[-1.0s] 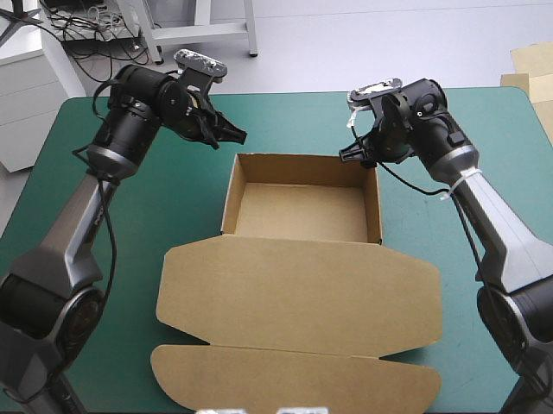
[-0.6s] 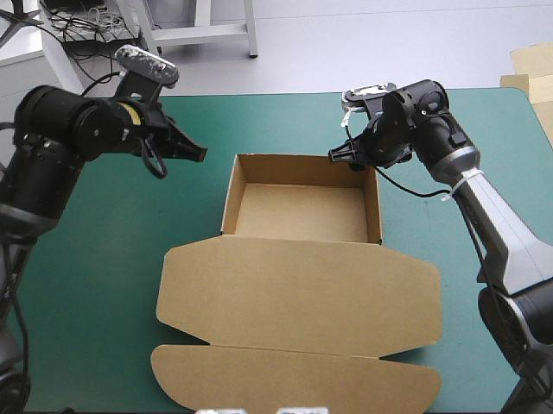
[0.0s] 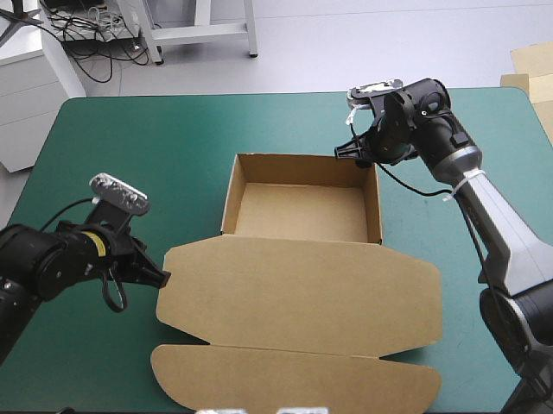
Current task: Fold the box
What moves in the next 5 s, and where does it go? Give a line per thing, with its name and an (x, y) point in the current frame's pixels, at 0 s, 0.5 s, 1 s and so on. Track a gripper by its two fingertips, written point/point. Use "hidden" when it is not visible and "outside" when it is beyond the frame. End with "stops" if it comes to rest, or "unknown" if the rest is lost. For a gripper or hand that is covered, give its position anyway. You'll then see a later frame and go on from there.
brown cardboard box with open lid: (299, 288) (299, 288) (299, 287) (300, 286) (303, 284) (306, 283) (307, 283) (307, 282) (320, 277) (388, 257) (471, 242)
left gripper: (129, 256)/(137, 260) (108, 315)/(117, 319) (98, 336)/(106, 340) (100, 340)/(109, 344) stops
right gripper: (361, 166)/(385, 163) (365, 194)/(385, 189) (366, 218)/(384, 214) (370, 215)/(380, 213) (372, 211)/(380, 209) (374, 207)/(383, 206) (374, 207)/(384, 205) (372, 207)/(384, 205) (386, 199)/(394, 197) (464, 186)/(469, 187) (551, 181)/(551, 184)

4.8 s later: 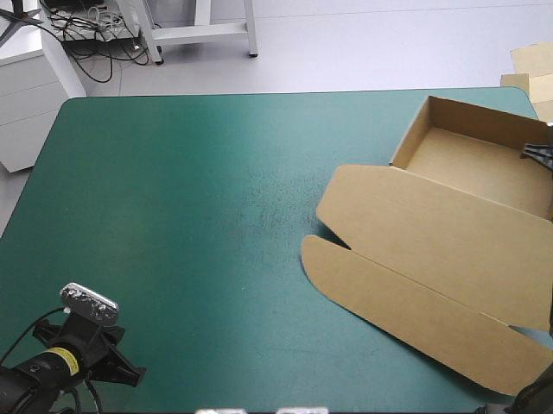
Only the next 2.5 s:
brown cardboard box with open lid: (462, 241) (485, 244) (495, 249) stops
right gripper: (551, 181)/(551, 184) outside outside outside outside (477, 360)/(488, 356)

